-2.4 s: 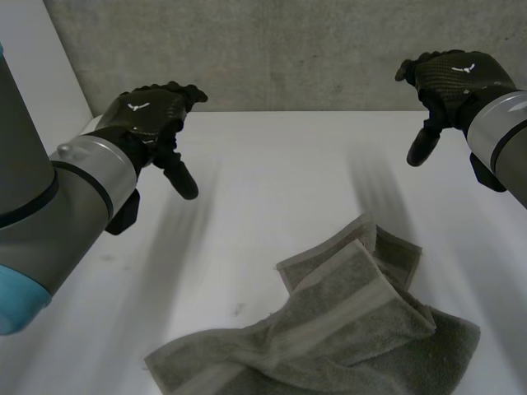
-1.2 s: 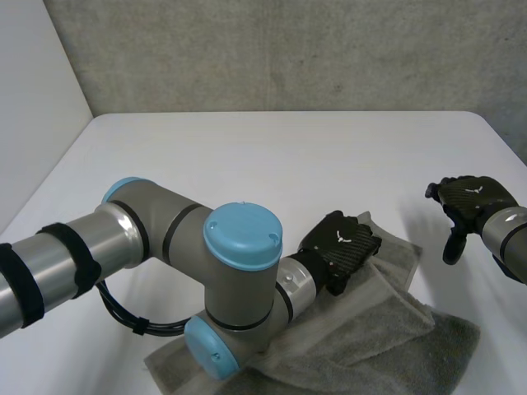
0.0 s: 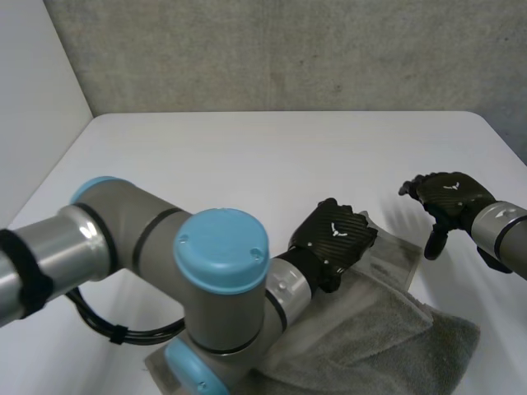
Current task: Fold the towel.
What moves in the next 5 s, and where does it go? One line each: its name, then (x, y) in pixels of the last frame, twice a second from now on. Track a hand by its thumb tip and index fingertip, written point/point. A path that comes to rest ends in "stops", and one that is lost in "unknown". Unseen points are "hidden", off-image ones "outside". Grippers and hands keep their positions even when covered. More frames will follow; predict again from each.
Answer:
grey towel: (339, 329) (339, 329) (339, 329) (339, 329) (338, 331) (331, 323) (326, 293) (321, 130) (332, 126) (353, 185) (373, 215)
left robot hand: (331, 287)/(373, 236) (326, 284)/(372, 223) (335, 292)/(375, 249) (334, 295)/(375, 249) (335, 303)/(370, 265) (251, 290)/(291, 244) (212, 290)/(247, 243) (152, 119)/(165, 82) (157, 158)/(170, 107) (202, 213)/(222, 142) (293, 242)/(311, 182)
right robot hand: (431, 255)/(402, 192) (427, 252)/(396, 188) (428, 258)/(399, 196) (428, 260)/(399, 198) (429, 260)/(399, 198) (413, 261)/(375, 198) (369, 243)/(333, 188) (401, 96)/(385, 58) (393, 134)/(377, 101) (390, 208)/(361, 168) (421, 220)/(378, 164)

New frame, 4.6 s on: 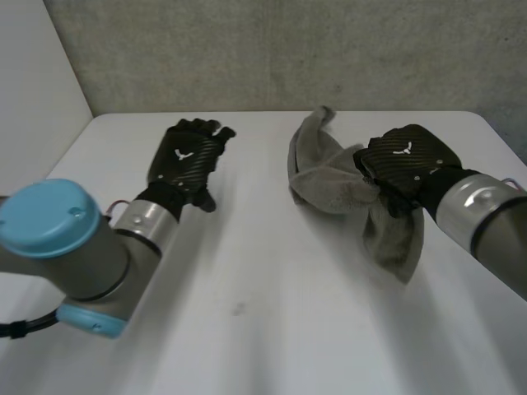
grey towel: (357, 191) (377, 221) (372, 207) (301, 225) (250, 156) (249, 198) (262, 236) (265, 242) (265, 243) (271, 239) (278, 234)
left robot hand: (211, 207)/(231, 133) (313, 251)/(331, 194) (269, 184)/(280, 153) (236, 197)/(251, 165) (201, 123)/(214, 92) (234, 234)/(248, 198) (253, 315)/(281, 243) (219, 303)/(245, 226) (175, 276)/(192, 203) (175, 271)/(193, 201) (186, 271)/(207, 204)
right robot hand: (394, 211)/(362, 170) (428, 222)/(382, 163) (449, 198)/(405, 138) (416, 195)/(384, 148) (387, 120)/(366, 76) (371, 202)/(344, 167) (390, 231)/(356, 168) (356, 246)/(319, 191) (306, 266)/(267, 229) (311, 259)/(274, 224) (330, 246)/(295, 209)

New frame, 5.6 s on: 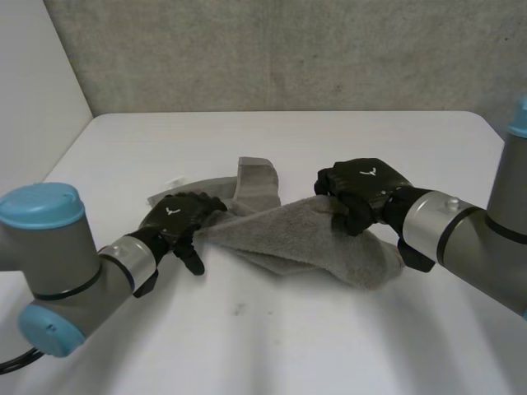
grey towel: (287, 228) (287, 230) (287, 230) (300, 211) (268, 190) (262, 90) (264, 107) (266, 158) (268, 209) (276, 208) (277, 209)
left robot hand: (199, 271)/(223, 207) (221, 259)/(236, 227) (220, 268)/(236, 232) (220, 232)/(234, 202) (134, 131)/(157, 92) outside outside outside (183, 267)/(203, 235) (154, 270)/(175, 216) (133, 274)/(150, 226)
right robot hand: (352, 230)/(321, 190) (369, 234)/(338, 193) (369, 235)/(338, 194) (382, 200)/(352, 159) (429, 143)/(391, 96) outside outside outside (419, 283)/(397, 249) (454, 263)/(435, 229) (460, 263)/(441, 229)

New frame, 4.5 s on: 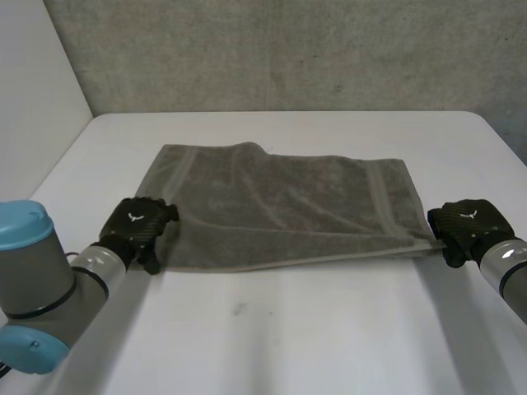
grey towel: (276, 208) (277, 209) (277, 209) (279, 219) (282, 229) (284, 239) (282, 230) (280, 220) (280, 218) (296, 221) (322, 224)
left robot hand: (154, 270)/(175, 216) (133, 274)/(150, 226) (137, 261)/(149, 228) (131, 257)/(145, 227) (126, 253)/(140, 225) (120, 249)/(136, 224) (127, 222)/(138, 180) (134, 195)/(141, 136) (135, 216)/(142, 146) (140, 237)/(147, 162) (142, 237)/(149, 160)
right robot hand: (454, 263)/(435, 229) (460, 263)/(441, 229) (458, 264)/(438, 231) (453, 252)/(431, 220) (449, 239)/(425, 209) (445, 226)/(418, 198) (439, 185)/(419, 144) (434, 144)/(419, 89) (436, 214)/(418, 158) (459, 253)/(439, 216) (477, 228)/(459, 200)

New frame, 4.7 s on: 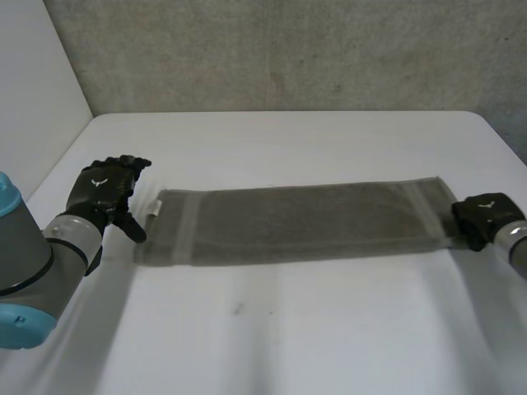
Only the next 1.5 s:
grey towel: (306, 222) (332, 226) (357, 229) (372, 231)
left robot hand: (142, 239)/(148, 163) (142, 235)/(149, 159) (143, 232)/(151, 155) (143, 230)/(152, 152)
right robot hand: (476, 247)/(457, 219) (478, 216)/(461, 187) (481, 185)/(464, 155) (483, 167)/(466, 136)

